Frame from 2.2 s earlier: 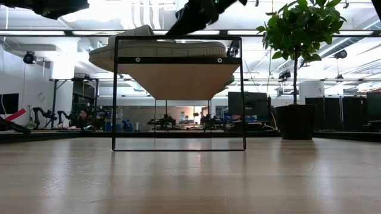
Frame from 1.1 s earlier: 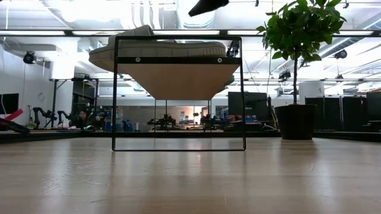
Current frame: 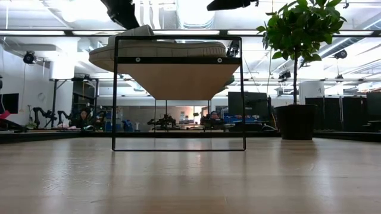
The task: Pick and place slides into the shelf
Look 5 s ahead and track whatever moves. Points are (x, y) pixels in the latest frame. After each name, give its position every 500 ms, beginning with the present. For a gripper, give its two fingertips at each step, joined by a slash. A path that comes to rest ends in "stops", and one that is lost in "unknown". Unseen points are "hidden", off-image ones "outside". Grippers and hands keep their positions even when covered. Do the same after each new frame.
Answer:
robot's left gripper: (142, 26)/(142, 26) (132, 38)/(132, 38) (133, 48)/(133, 48) (143, 49)/(143, 49) (147, 56)/(147, 56) (148, 55)/(148, 55) (146, 58)/(146, 58) (141, 46)/(140, 43) (139, 8)/(139, 6) (120, 3)/(120, 3) (103, 17)/(102, 17)
robot's right gripper: (207, 9)/(207, 9) (208, 11)/(208, 11) (208, 14)/(208, 14) (209, 18)/(209, 18) (209, 20)/(209, 20) (209, 20)/(209, 20) (209, 20)/(209, 20) (209, 20)/(209, 20) (215, 12)/(215, 12) (224, 14)/(224, 14) (223, 19)/(223, 19)

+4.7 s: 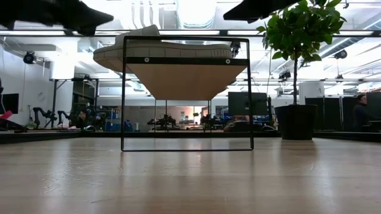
robot's left gripper: (112, 4)/(112, 4) (95, 20)/(94, 20) (90, 31)/(89, 31) (86, 38)/(86, 38) (86, 36)/(86, 36) (86, 38)/(86, 38) (86, 39)/(86, 39) (87, 40)/(86, 39) stops
robot's right gripper: (223, 17)/(223, 17) (223, 20)/(223, 20) (223, 22)/(223, 22) (221, 20)/(221, 20) (241, 43)/(241, 43) (279, 38)/(279, 38) (291, 54)/(291, 54) (299, 51)/(299, 51) (307, 49)/(307, 49) (306, 54)/(306, 54) (306, 55)/(306, 55)

